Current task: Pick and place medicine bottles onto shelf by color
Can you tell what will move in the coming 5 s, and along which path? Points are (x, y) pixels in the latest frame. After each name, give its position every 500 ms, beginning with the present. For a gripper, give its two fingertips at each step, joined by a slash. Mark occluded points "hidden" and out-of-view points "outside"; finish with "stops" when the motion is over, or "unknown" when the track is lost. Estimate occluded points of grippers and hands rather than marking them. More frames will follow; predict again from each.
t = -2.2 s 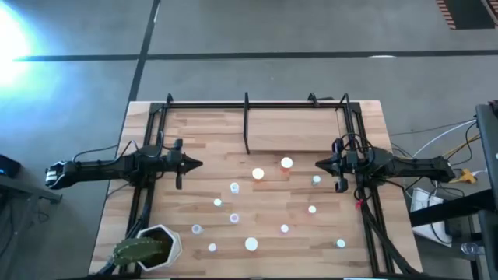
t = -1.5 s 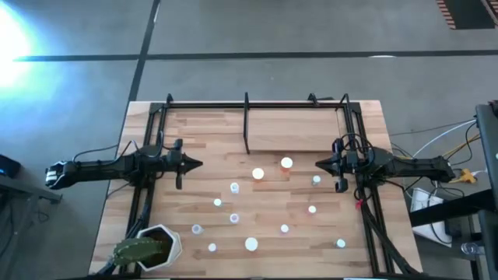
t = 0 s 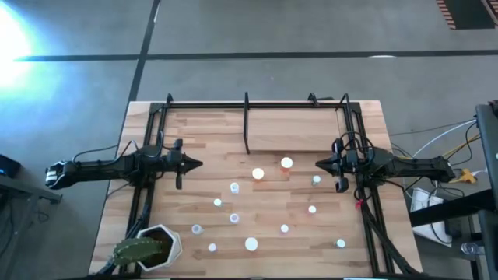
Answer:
orange pill bottle with white cap: (286, 166) (286, 166) (286, 166) (286, 166) (286, 166) (286, 166) (286, 166) (286, 166) (286, 166) (287, 153) (289, 126)
robot's right gripper: (313, 166)/(313, 166) (317, 161)/(317, 160) (309, 161)/(309, 161) (296, 164)/(296, 163) (292, 170)/(293, 160) (291, 175)/(291, 161) (289, 173)/(289, 159) (286, 170)/(287, 156) (285, 170)/(287, 160) (284, 165)/(285, 156) (290, 120)/(295, 113)

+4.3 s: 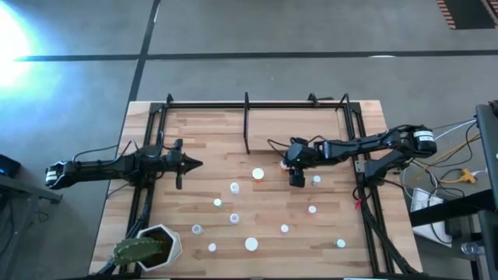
orange pill bottle with white cap: (286, 166) (288, 135) (293, 117) stops
robot's right gripper: (285, 169)/(286, 160) (284, 139)/(287, 131) (293, 115)/(298, 109) (294, 116)/(299, 110) (294, 118)/(300, 109) (311, 119)/(318, 111) (305, 150)/(308, 141) (297, 176)/(295, 165) (273, 180)/(271, 169) (258, 180)/(257, 169) (255, 177)/(254, 167)

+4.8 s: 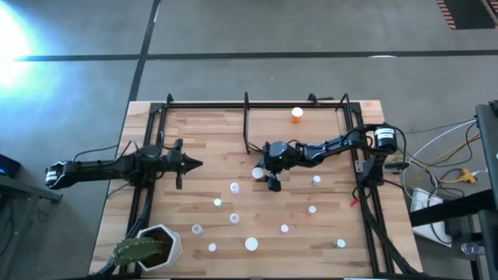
orange pill bottle with white cap: (296, 115) (296, 115) hidden hidden (304, 124) (306, 123) stops
orange pill bottle with white cap: (258, 175) (260, 168) (265, 139) (268, 116) stops
robot's right gripper: (255, 179)/(254, 168) (256, 172)/(256, 163) (265, 130)/(268, 122) (263, 115)/(268, 109) (261, 116)/(267, 108) (274, 115)/(281, 104) (302, 116)/(312, 107) (300, 122)/(309, 112) (298, 119)/(303, 112) (300, 122)/(305, 115) (298, 124)/(302, 118)

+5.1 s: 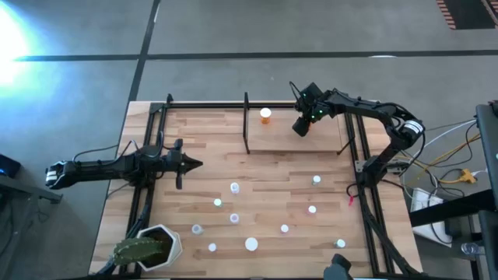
orange pill bottle with white cap: (308, 122) (293, 113) (293, 112) (292, 111) (289, 111) (289, 111) (290, 112) (289, 112) (286, 107) stops
robot's right gripper: (297, 123)/(300, 118) (288, 111)/(292, 107) (288, 110)/(292, 107) (287, 112)/(292, 107) (287, 114)/(293, 108) (289, 116)/(294, 111) (294, 114)/(298, 109) (289, 110)/(298, 100) (287, 116)/(295, 106) (288, 119)/(294, 108) (288, 110)/(297, 100)

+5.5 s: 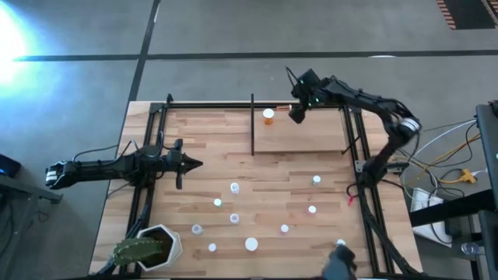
robot's right gripper: (294, 112)/(302, 101) (303, 139)/(311, 127) (313, 171)/(318, 157) (317, 181)/(321, 166) (313, 182)/(316, 168) (304, 182)/(308, 168) (305, 177)/(307, 169) (302, 172)/(303, 168) (305, 133)/(307, 130) (310, 119)/(313, 116) (309, 120)/(313, 117)

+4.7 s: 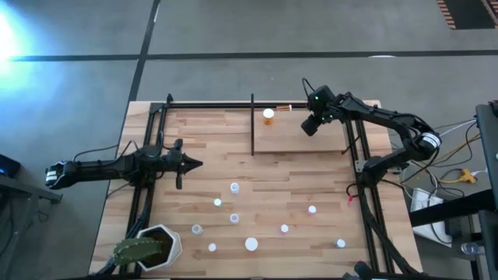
robot's right gripper: (310, 119)/(313, 116) (308, 121)/(314, 116) (311, 111)/(318, 103) (300, 152)/(302, 141) (293, 168)/(293, 157) (281, 196)/(275, 180) (269, 219)/(261, 203) (260, 237)/(251, 220) (254, 243)/(246, 226) (253, 250)/(244, 233) (245, 254)/(237, 238)

